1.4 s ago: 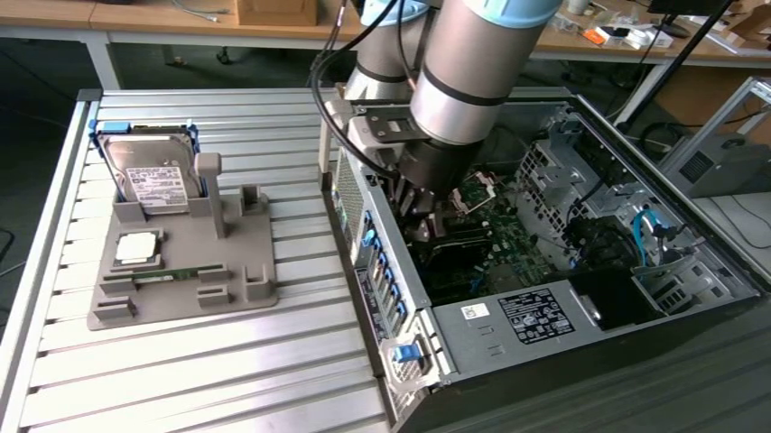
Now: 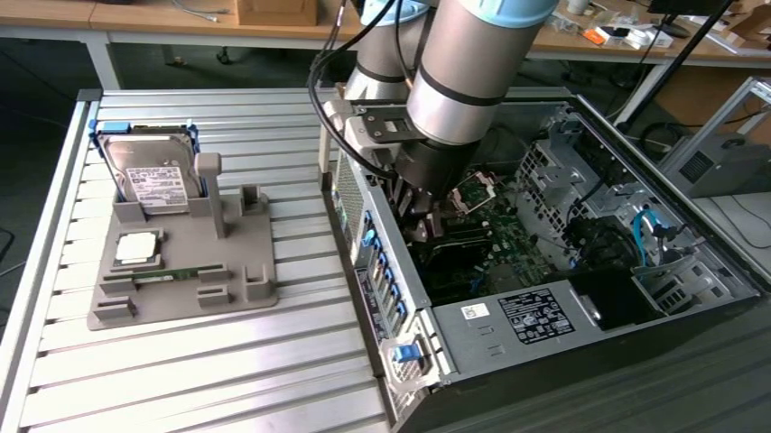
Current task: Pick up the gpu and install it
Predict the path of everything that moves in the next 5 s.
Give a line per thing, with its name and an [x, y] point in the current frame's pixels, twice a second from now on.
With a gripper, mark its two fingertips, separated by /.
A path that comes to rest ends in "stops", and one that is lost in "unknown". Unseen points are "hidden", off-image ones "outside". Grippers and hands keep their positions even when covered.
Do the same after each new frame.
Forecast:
gripper: [394, 240]/[394, 240] [395, 238]/[395, 238] [396, 236]/[396, 236] [395, 236]/[395, 236] [390, 236]/[390, 237] [391, 237]/[391, 237] [402, 235]/[402, 236] [413, 235]/[413, 235] [420, 236]/[420, 236] stops

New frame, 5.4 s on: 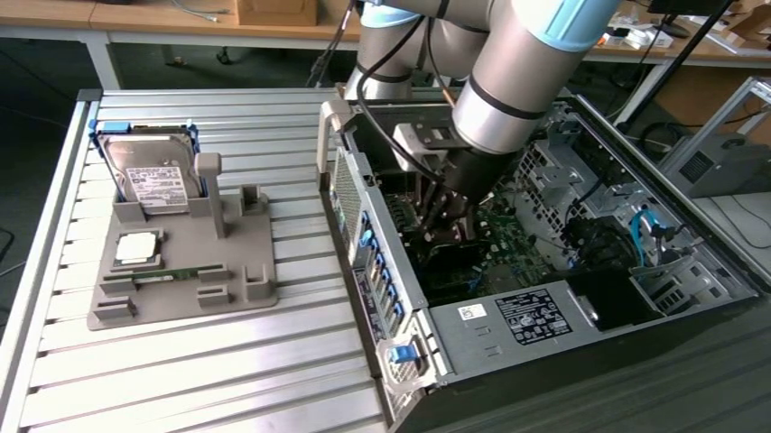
gripper: [420, 242]/[420, 243] [419, 244]/[419, 244] [419, 244]/[419, 245] [419, 245]/[419, 245] [419, 245]/[419, 245] [418, 246]/[418, 246] [418, 246]/[418, 246] [418, 245]/[419, 245] [423, 241]/[423, 241] [438, 238]/[438, 238] [452, 236]/[452, 236]

